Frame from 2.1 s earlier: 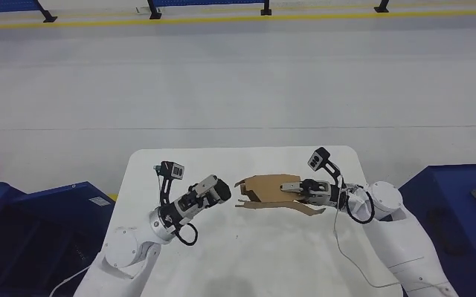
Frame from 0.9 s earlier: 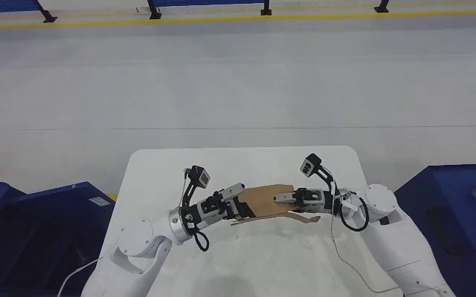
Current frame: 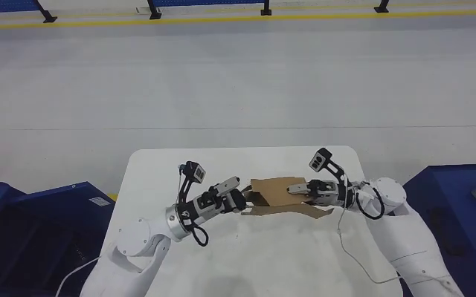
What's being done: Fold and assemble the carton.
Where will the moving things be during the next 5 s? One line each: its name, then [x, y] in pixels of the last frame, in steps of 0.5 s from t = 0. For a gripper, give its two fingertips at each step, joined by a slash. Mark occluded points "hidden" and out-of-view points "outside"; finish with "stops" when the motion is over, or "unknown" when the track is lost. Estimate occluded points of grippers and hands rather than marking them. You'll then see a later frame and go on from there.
brown cardboard carton: [283, 196] [295, 196] [297, 200] [298, 200] [300, 189] [295, 182] [287, 187] [281, 194] [281, 198] [279, 200] [288, 197]
robot's left gripper: [247, 195]/[236, 178] [236, 205]/[237, 189] [245, 217]/[254, 206] [252, 224]/[265, 213] [240, 206]/[245, 193] [218, 186]/[222, 207] [228, 189]/[252, 238] [251, 200]/[281, 254] [259, 204]/[287, 256] stops
robot's right gripper: [286, 189]/[286, 190] [301, 188]/[300, 188] [296, 196]/[296, 196] [301, 195]/[301, 195] [308, 178]/[308, 178] [301, 172]/[301, 172] [288, 179]/[288, 179] [284, 190]/[283, 190] stops

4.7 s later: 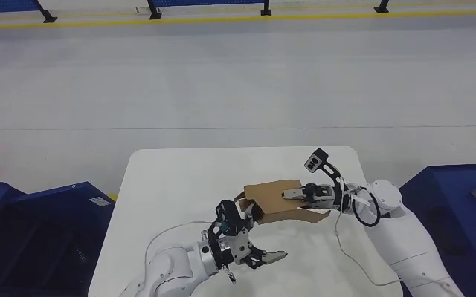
brown cardboard carton: [278, 200] [294, 195] [300, 199] [299, 204] [298, 208] [297, 207] [296, 197] [290, 198] [290, 202] [293, 204] [295, 204]
robot's left gripper: [262, 208]/[288, 260] [250, 202]/[275, 254] [243, 210]/[259, 257] [241, 210]/[254, 222] [244, 202]/[257, 212] [249, 204]/[265, 213] [243, 203]/[259, 210] [235, 201]/[253, 213] [234, 194]/[262, 198] [238, 197]/[268, 200] [241, 194]/[269, 198]
robot's right gripper: [281, 194]/[281, 195] [297, 185]/[296, 186] [307, 187]/[307, 187] [304, 192]/[304, 193] [301, 197]/[301, 197] [298, 198]/[298, 199] [300, 191]/[300, 191] [290, 190]/[290, 190] [292, 199]/[292, 200] [294, 200]/[294, 200] [299, 195]/[298, 195]

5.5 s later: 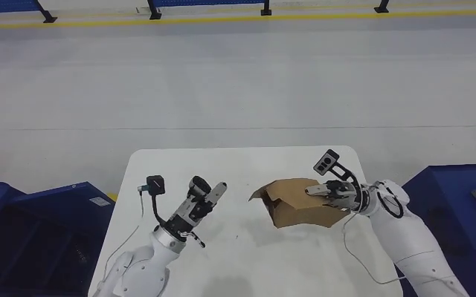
brown cardboard carton: [300, 203] [302, 208] [304, 213] [306, 215] [308, 216] [309, 217] [307, 215] [301, 206] [294, 199] [293, 202] [280, 208]
robot's left gripper: [207, 178]/[226, 186] [222, 177]/[252, 199] [233, 185]/[262, 209] [244, 192]/[275, 220] [249, 193]/[281, 223] [252, 192]/[285, 220] [252, 192]/[285, 221] [234, 184]/[263, 215] [229, 185]/[255, 199] [248, 202]/[276, 223] [248, 203]/[274, 222]
robot's right gripper: [305, 191]/[304, 191] [301, 196]/[301, 197] [300, 199]/[300, 200] [301, 201]/[301, 201] [302, 201]/[302, 201] [300, 202]/[300, 202] [300, 202]/[299, 202] [304, 196]/[303, 197] [276, 185]/[277, 186] [288, 186]/[288, 186] [278, 198]/[278, 198]

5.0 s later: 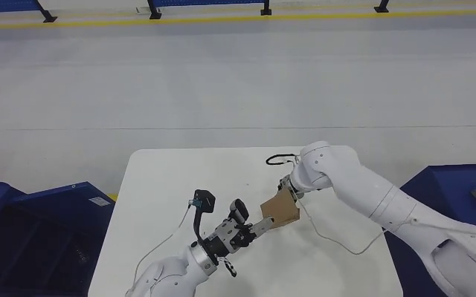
brown cardboard carton: [280, 208] [261, 208] [261, 208] [261, 208] [261, 208] [261, 208] [261, 208] [261, 208] [261, 208] [261, 209] [264, 212]
robot's left gripper: [248, 203]/[274, 222] [247, 203]/[274, 221] [248, 196]/[277, 212] [258, 170]/[293, 179] [269, 168]/[307, 176] [249, 209]/[286, 216] [245, 208]/[281, 218] [246, 208]/[259, 210] [250, 217]/[262, 218] [255, 214]/[256, 214] [255, 210]/[256, 210]
robot's right gripper: [278, 198]/[278, 198] [259, 166]/[270, 203] [268, 145]/[277, 190] [299, 149]/[300, 169] [305, 155]/[301, 170] stops

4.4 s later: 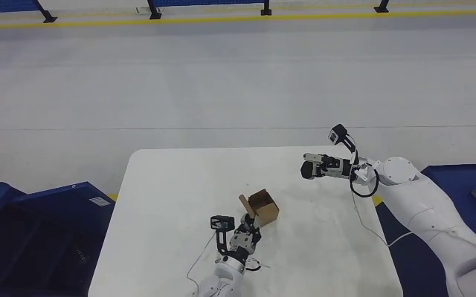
brown cardboard carton: [261, 208] [263, 211] [266, 215] [264, 222] [263, 226] stops
robot's left gripper: [255, 215]/[260, 215] [254, 209]/[254, 209] [251, 217]/[251, 217] [251, 223]/[252, 223] [237, 235]/[262, 236] [242, 241]/[268, 231] [241, 251]/[271, 238] [240, 245]/[271, 232] [235, 243]/[267, 229] [233, 242]/[266, 228] [235, 238]/[268, 225]
robot's right gripper: [305, 155]/[301, 170] [305, 155]/[301, 170] [305, 155]/[301, 170] [305, 155]/[301, 170] [294, 169]/[300, 173] [280, 202]/[298, 180] [278, 210]/[296, 187] [268, 221]/[284, 195] [265, 228]/[281, 199] [265, 226]/[281, 198] [265, 217]/[281, 189]

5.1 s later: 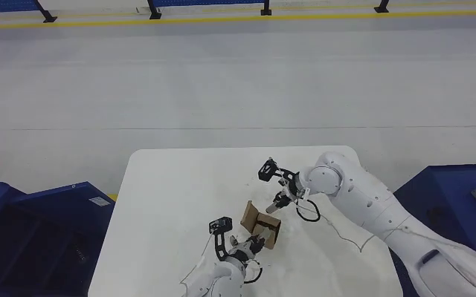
brown cardboard carton: [263, 227] [263, 227] [269, 231] [271, 233] [269, 233] [269, 232] [269, 232] [269, 232] [267, 232] stops
robot's left gripper: [239, 240]/[272, 229] [203, 205]/[236, 193] [216, 211]/[254, 203] [225, 224]/[263, 219] [231, 231]/[269, 228] [234, 232]/[272, 228] [234, 230]/[272, 227] [233, 231]/[271, 227] stops
robot's right gripper: [266, 213]/[283, 186] [294, 230]/[307, 201] [299, 247]/[316, 217] [291, 244]/[309, 215] [281, 234]/[301, 208] [284, 226]/[303, 205] [287, 226]/[305, 208] [282, 226]/[301, 208] [278, 226]/[297, 207] [275, 226]/[295, 207] [277, 222]/[296, 204]

